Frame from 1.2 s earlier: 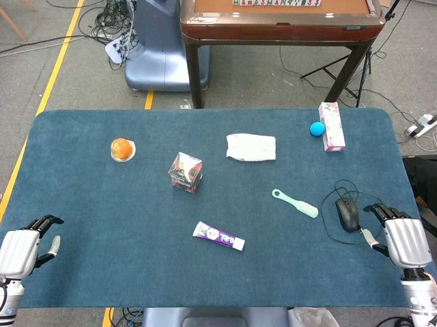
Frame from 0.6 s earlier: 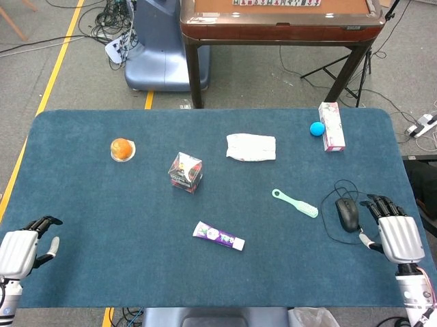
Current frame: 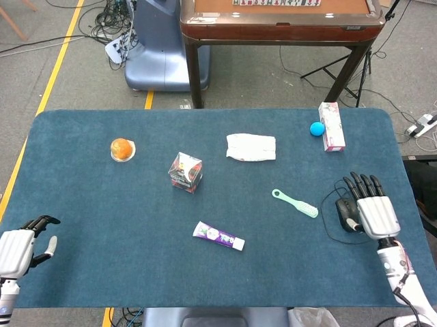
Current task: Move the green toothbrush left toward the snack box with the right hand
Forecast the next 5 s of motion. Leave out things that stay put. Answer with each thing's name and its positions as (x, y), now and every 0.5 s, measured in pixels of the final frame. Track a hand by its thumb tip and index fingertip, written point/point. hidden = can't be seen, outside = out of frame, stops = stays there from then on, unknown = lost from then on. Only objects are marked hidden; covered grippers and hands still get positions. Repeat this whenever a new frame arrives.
green toothbrush: (297, 204) (297, 204) (297, 204) (296, 204) (289, 200) (277, 195) (263, 189) (247, 185) (240, 184) stops
left robot hand: (55, 236)/(60, 222) (50, 236)/(56, 223) (48, 236)/(54, 223) (48, 236)/(53, 223) (46, 236)/(52, 223) (43, 235)/(48, 223) (37, 234)/(42, 222) (31, 234)/(36, 221) (29, 234)/(34, 221) (38, 234)/(43, 223) (52, 236)/(57, 225)
right robot hand: (348, 220)/(343, 178) (331, 214)/(325, 174) (322, 214)/(312, 175) (316, 214)/(303, 177) (309, 209)/(294, 175) (297, 203)/(281, 170) (284, 196)/(267, 164) (267, 192)/(250, 162) (265, 193)/(248, 161) (298, 205)/(288, 167) (354, 224)/(357, 179)

